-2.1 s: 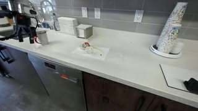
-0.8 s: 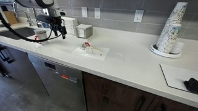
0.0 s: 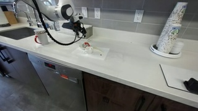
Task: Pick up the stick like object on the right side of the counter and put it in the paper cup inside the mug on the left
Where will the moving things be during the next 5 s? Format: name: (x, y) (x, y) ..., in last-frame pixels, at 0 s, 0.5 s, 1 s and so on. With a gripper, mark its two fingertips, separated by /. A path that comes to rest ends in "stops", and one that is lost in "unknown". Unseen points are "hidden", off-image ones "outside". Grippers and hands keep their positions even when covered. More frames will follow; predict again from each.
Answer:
small thin stick: (88, 41) (88, 41) (88, 41) (88, 41) hidden hidden (87, 41) (87, 41) (86, 39) (85, 37) (83, 35)
gripper: (85, 37)/(79, 36) (85, 36)/(78, 35) (86, 36)/(80, 35) (89, 40)/(82, 39) (89, 43)/(82, 42) (88, 43)/(84, 42) (86, 42)/(86, 42) (86, 42)/(86, 42) (86, 42)/(86, 42) (85, 39)/(85, 39) (83, 35)/(83, 35)

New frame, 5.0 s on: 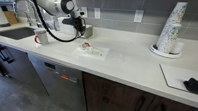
small thin stick: (83, 35) (72, 29) (58, 24) (49, 23) (46, 22) (40, 21) (34, 22) (35, 24) (37, 27) (38, 29) (39, 30)
gripper: (83, 35)/(83, 35) (72, 30)/(72, 30) (57, 24)/(57, 24) (49, 22)/(48, 22) (48, 22)/(48, 22) (40, 20)/(40, 20) (34, 21)/(34, 21) (35, 24)/(35, 24) (38, 28)/(38, 28) (40, 29)/(40, 29) (41, 28)/(38, 28)

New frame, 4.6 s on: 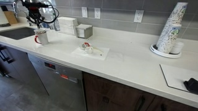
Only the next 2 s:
gripper: (40, 28)/(40, 28) (41, 28)/(37, 28) (42, 21)/(31, 22) (38, 13)/(26, 12) (35, 6)/(22, 5)

